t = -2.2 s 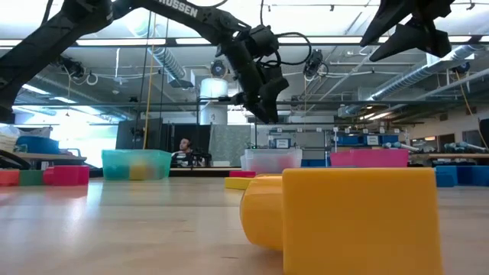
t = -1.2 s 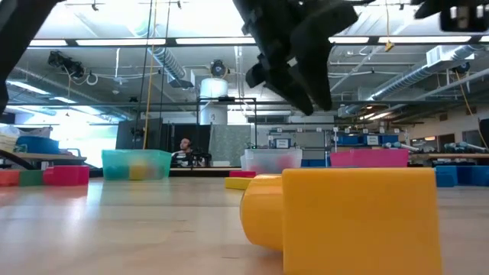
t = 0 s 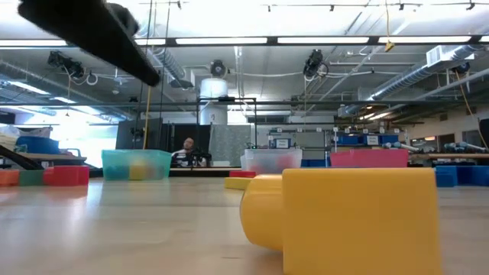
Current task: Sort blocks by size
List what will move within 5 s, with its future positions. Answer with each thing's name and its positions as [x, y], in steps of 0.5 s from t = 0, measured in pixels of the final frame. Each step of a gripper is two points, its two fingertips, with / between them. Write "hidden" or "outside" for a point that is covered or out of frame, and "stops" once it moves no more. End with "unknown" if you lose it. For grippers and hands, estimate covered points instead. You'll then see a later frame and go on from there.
robot's left gripper: [159, 82]/[149, 76] [106, 58]/[83, 35] [111, 44]/[88, 15] outside outside outside outside outside outside outside outside
robot's right gripper: outside outside outside outside outside [351, 15]/[359, 34] outside outside outside outside outside

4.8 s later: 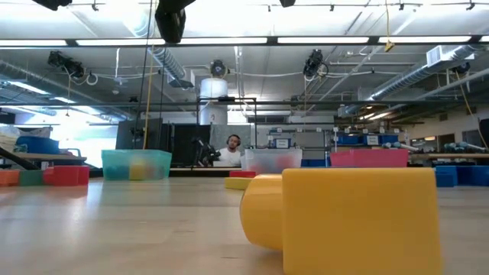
blue toy block: hidden hidden hidden hidden [223, 29] [203, 95] [166, 128] hidden hidden hidden hidden
robot's left gripper: outside outside outside outside [233, 17]/outside [212, 112]/[221, 102] [159, 135]/[167, 131] [147, 150]/[158, 147] [150, 146]/[163, 141] [181, 123]/[191, 114] [190, 113]/[198, 104]
robot's right gripper: outside outside outside outside [279, 3]/[282, 34] [346, 72]/[349, 85] [335, 96]/[351, 105] [307, 91]/[327, 103] [319, 98]/[341, 108] [402, 139]/[432, 138] [427, 177]/[461, 174]

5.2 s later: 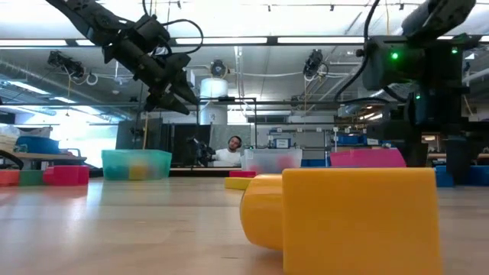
small blue toy block: [442, 179] [439, 179] [382, 144] [304, 86] [262, 112] [265, 157] hidden hidden hidden hidden hidden
robot's left gripper: [190, 113]/[198, 104] [190, 113]/[199, 104] [190, 113]/[198, 104] [185, 110]/[191, 103] [166, 77]/[171, 67] [165, 85]/[170, 74] [166, 84]/[171, 75] [165, 80]/[170, 73] [177, 80]/[182, 73] [236, 81]/[236, 80] [262, 147]/[255, 149]
robot's right gripper: [419, 188]/[453, 187] [423, 190]/[445, 190] [381, 162]/[399, 165] [291, 76]/[303, 82] [255, 115]/[266, 118] [261, 153]/[275, 156] [266, 114]/[279, 118] [292, 82]/[306, 87] [360, 94]/[377, 101] [406, 74]/[420, 87] [435, 67]/[443, 81]

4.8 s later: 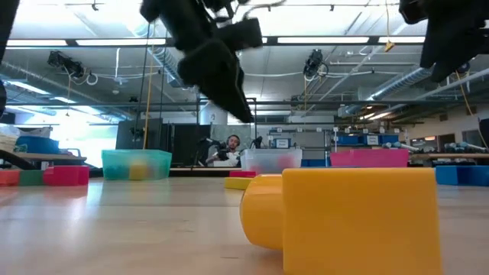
long flat yellow block: [246, 183] [246, 183] [231, 184] [274, 130] [310, 83] [317, 68] [323, 60] [325, 57] [329, 57] [343, 64] [363, 102]
robot's left gripper: [252, 120]/[250, 122] [260, 170]/[253, 173] [246, 192]/[231, 194] [250, 186]/[245, 187] [319, 79]/[320, 74] [318, 71]/[320, 71] [324, 61]/[327, 62] [330, 54]/[334, 54] [330, 53]/[335, 52] [305, 62]/[312, 67] [307, 94]/[314, 93]
robot's right gripper: [426, 71]/[436, 84] [440, 64]/[450, 79] [428, 62]/[443, 78] [414, 57]/[430, 74] [383, 48]/[400, 65] [356, 44]/[375, 62] [322, 40]/[340, 62] [324, 49]/[335, 62] [327, 52]/[332, 57] [338, 57]/[343, 63] [361, 98]/[367, 101]

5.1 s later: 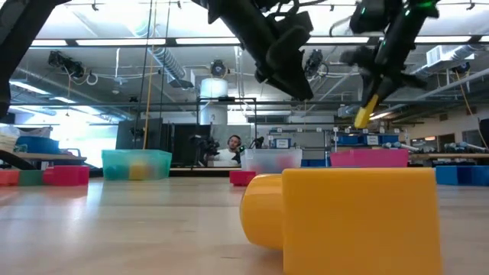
long flat yellow block: [367, 111] [368, 140] hidden hidden hidden hidden hidden hidden hidden hidden hidden
blue toy block: [456, 175] [456, 175] [456, 175] [456, 175] [456, 175] [456, 175] [456, 175] [456, 175] [387, 103] [341, 55] hidden
robot's left gripper: [305, 98]/[311, 97] [259, 99]/[265, 95] [214, 104]/[219, 100] [215, 101]/[219, 98] [223, 91]/[227, 88] [232, 74]/[237, 70] [234, 70]/[239, 64] [234, 71]/[239, 64] [240, 59]/[247, 45] [234, 25]/[243, 13] [229, 19]/[239, 10]
robot's right gripper: [363, 107]/[369, 109] [365, 135]/[370, 136] [349, 140]/[356, 140] [361, 117]/[374, 117] [396, 101]/[415, 101] [431, 143]/[457, 140] [433, 179]/[456, 175] [438, 186]/[450, 185] [380, 124]/[389, 128] [317, 50]/[324, 61] outside/[255, 13]

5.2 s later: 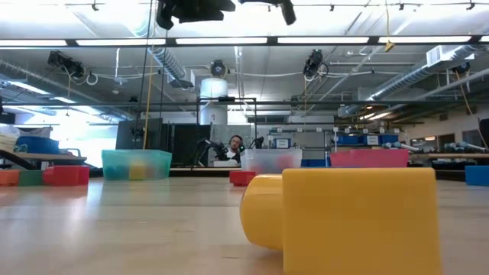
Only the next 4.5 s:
blue toy block: hidden [237, 2] [237, 5] [237, 4] [236, 4] [231, 1] [231, 1] [218, 16] [179, 67] [150, 112]
robot's left gripper: [225, 17]/[236, 9] [214, 16]/[227, 10] [216, 14]/[228, 8] [219, 11]/[231, 5] [218, 10]/[230, 4] [223, 7]/[232, 1] [228, 5]/[230, 4] [223, 20]/[224, 20] [175, 67]/[176, 67] [145, 133]/[146, 133]
robot's right gripper: outside outside/[227, 9] outside/[229, 13] outside/[230, 13] outside/[229, 11] outside/[229, 9] outside/[228, 10] outside/[240, 13] [282, 54]/[291, 64] [294, 78]/[307, 84]

